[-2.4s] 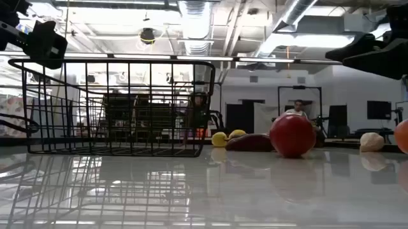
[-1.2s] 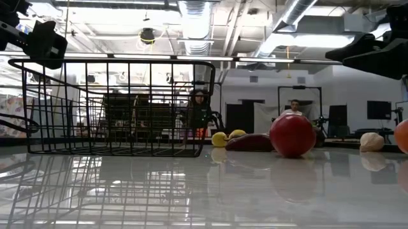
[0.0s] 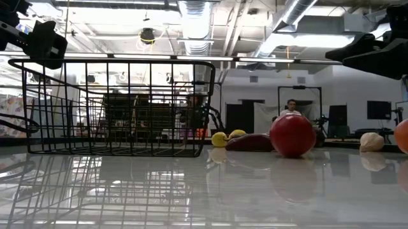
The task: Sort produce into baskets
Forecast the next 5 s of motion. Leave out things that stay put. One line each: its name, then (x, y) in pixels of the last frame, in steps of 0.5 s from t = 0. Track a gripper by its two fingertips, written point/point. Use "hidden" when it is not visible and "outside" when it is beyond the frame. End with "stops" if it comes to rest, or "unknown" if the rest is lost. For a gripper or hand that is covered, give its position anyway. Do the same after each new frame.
robot's left gripper: (50, 22)/outside (50, 22)/outside (50, 21)/outside (50, 22)/outside (50, 21)/outside (50, 22)/outside (50, 22)/outside (50, 21)/outside (52, 21)/outside (68, 24)/outside (83, 28)/outside
robot's right gripper: (343, 66)/(324, 59) (343, 66)/(324, 59) (343, 66)/(324, 59) (343, 66)/(324, 59) (343, 66)/(324, 59) (343, 66)/(324, 59) (343, 66)/(324, 59) (343, 66)/(324, 59) (343, 66)/(324, 59) (343, 66)/(324, 59) (352, 22)/(327, 32)

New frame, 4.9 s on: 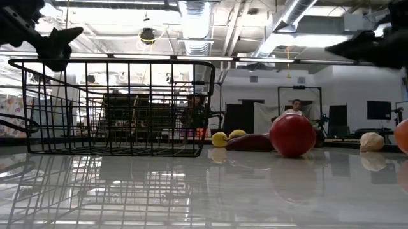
large red pomegranate: (293, 135) (293, 135) (293, 135) (293, 135) (293, 135) (293, 135) (293, 135) (281, 135) (218, 131) (155, 128) (111, 129)
robot's left gripper: (80, 28)/outside outside outside outside (91, 3)/outside (111, 0)/outside outside outside outside (116, 2)/outside (115, 8)/outside
robot's right gripper: (344, 50)/(325, 47) outside/(330, 7) outside/(330, 6) outside/(326, 15) (297, 38)/(294, 53) (291, 83)/(281, 89) (296, 121)/(275, 117) (303, 149)/(282, 139) (237, 46)/(230, 53) (180, 43)/(176, 59) (187, 29)/(182, 45)

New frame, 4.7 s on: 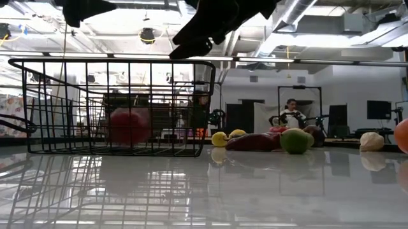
large red pomegranate: (129, 127) (99, 130) (106, 130) stops
green lime: (294, 141) (294, 141) (294, 141) (294, 141) (289, 132) (263, 86) (237, 40) (180, 104) (131, 135) (122, 137) (122, 137)
robot's right gripper: (176, 41)/(171, 58) (209, 21)/(206, 36) (273, 88)/(272, 96) (289, 117)/(285, 119) (298, 137)/(295, 135) (289, 148)/(287, 144) (230, 45)/(232, 51) (178, 58)/(178, 70) (228, 70)/(227, 77) (265, 133)/(263, 132) (265, 147)/(263, 143)

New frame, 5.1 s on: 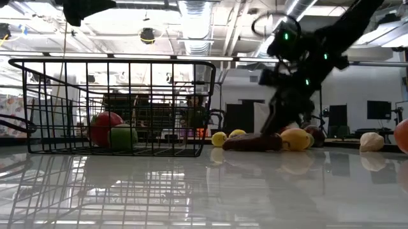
dark red pepper: (252, 142) (252, 142) (252, 142) (252, 138) (249, 122) (241, 132) (297, 142) stops
yellow mango: (295, 139) (295, 139) (295, 139) (295, 139) (295, 139) (295, 139) (329, 139) (353, 140) (377, 140) (396, 141) (394, 141)
dark green pepper: hidden hidden hidden hidden (249, 142) (249, 142) (249, 142) (249, 142) (248, 141) (240, 131) (200, 80)
robot's right gripper: (263, 135)/(261, 133) (242, 63)/(241, 64) (257, 127)/(255, 127) (258, 151)/(257, 146) (246, 100)/(247, 98) (198, 42)/(198, 47) (242, 93)/(243, 93) (252, 127)/(251, 124) (246, 147)/(242, 142) (247, 140)/(245, 136) (220, 54)/(221, 56)

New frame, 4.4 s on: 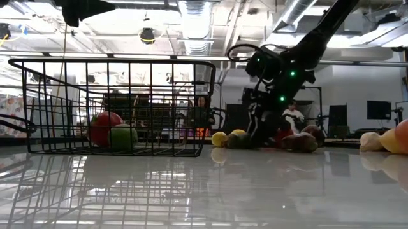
dark red pepper: (299, 142) (299, 142) (299, 142) (299, 142) (299, 142) (297, 142) (295, 141) (285, 137) (233, 68) (196, 60) (175, 117)
dark green pepper: (248, 141) (208, 90) (168, 39) (136, 128) (132, 141) stops
robot's right gripper: (248, 147)/(245, 142) (231, 72)/(232, 72) (162, 30)/(166, 36) (186, 29)/(190, 37) (263, 86)/(269, 90) (295, 128)/(307, 125) (291, 144)/(304, 143) (283, 134)/(287, 134) (225, 54)/(230, 59) (177, 45)/(180, 57) (236, 97)/(237, 96)

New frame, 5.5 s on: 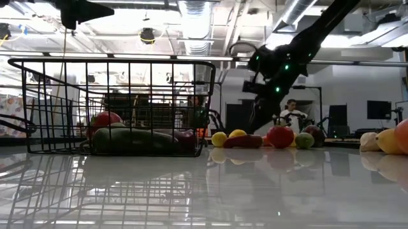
large red pomegranate: (106, 130) (106, 130) (106, 130) (106, 130) (104, 130) (97, 128) stops
red chili pepper: (243, 141) (241, 141) (239, 87) (189, 24) (144, 113) (137, 129) stops
red pomegranate: (280, 137) (280, 137) (280, 137) (280, 137) (280, 137) (280, 137) (280, 136) (280, 133) (280, 130) (229, 97) (163, 106)
robot's left gripper: (115, 11)/outside (114, 12)/outside (114, 11)/outside (114, 10)/outside outside (118, 6)/outside (117, 10)/outside stops
robot's right gripper: (247, 136)/(247, 132) (250, 147)/(248, 143) (242, 92)/(242, 92) (192, 28)/(190, 39) (165, 44)/(166, 56) (229, 89)/(233, 90) (266, 123)/(270, 120) (274, 142)/(279, 139) (275, 142)/(279, 138) (210, 52)/(210, 64) (153, 49)/(155, 61)

